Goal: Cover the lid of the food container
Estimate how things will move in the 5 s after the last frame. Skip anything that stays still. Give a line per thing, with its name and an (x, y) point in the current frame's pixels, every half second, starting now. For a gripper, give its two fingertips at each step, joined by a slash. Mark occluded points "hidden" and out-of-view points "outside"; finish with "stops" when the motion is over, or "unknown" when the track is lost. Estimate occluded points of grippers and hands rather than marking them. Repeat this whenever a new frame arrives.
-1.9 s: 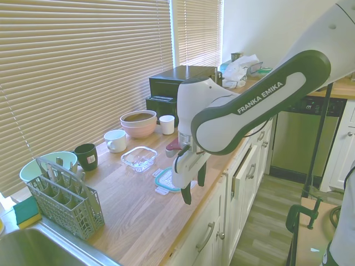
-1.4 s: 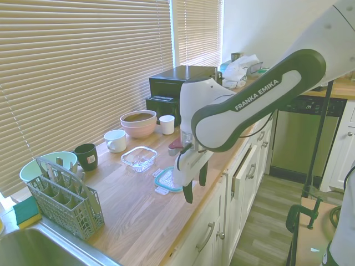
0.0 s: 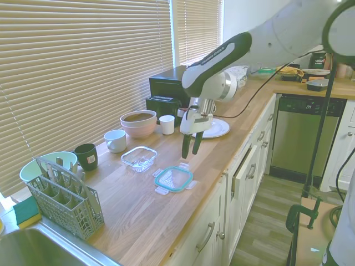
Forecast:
clear lid with teal rim: (174, 179) (174, 179) (174, 179) (174, 180) (173, 180) (172, 182) (173, 180) (173, 178) (178, 169) (187, 156) (194, 143)
gripper: (195, 153)/(186, 157) (188, 158)/(179, 160) (185, 165)/(175, 167) (182, 168)/(172, 169) (182, 169)/(172, 170) (182, 170)/(176, 171) (181, 171)/(179, 172) (181, 168)/(181, 168) (183, 151)/(183, 151) (191, 137)/(191, 137) (194, 126)/(194, 126)

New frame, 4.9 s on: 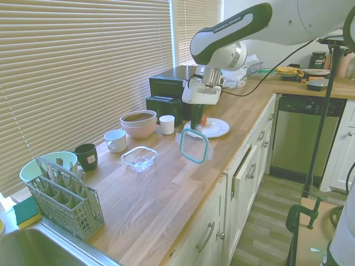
clear lid with teal rim: (194, 146) (193, 134) (186, 124) (175, 117) (170, 115) (160, 122) (152, 131) (148, 138) (147, 141) (146, 143) (145, 144)
gripper: (195, 129)/(195, 129) (193, 116)/(193, 116) (185, 105)/(185, 105) (174, 99)/(174, 99) (170, 94)/(170, 94) (158, 104)/(158, 104) (146, 116)/(146, 116) (141, 123)/(141, 123) (135, 132)/(135, 132) stops

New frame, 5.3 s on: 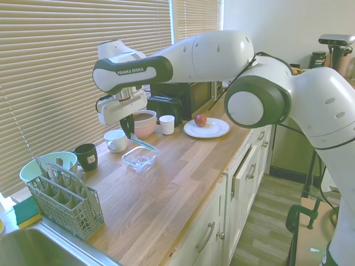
clear lid with teal rim: (144, 145) (143, 146) (142, 146) (141, 146) (139, 149) (140, 151) (141, 153) (141, 153) stops
gripper: (131, 135)/(131, 135) (129, 137)/(129, 137) (128, 138)/(128, 138) (126, 137)/(126, 137) (123, 143)/(123, 143) (121, 150)/(121, 150) (122, 155)/(122, 155) (122, 156)/(122, 156) (123, 156)/(123, 156) (125, 154)/(120, 158) (121, 144)/(109, 154)

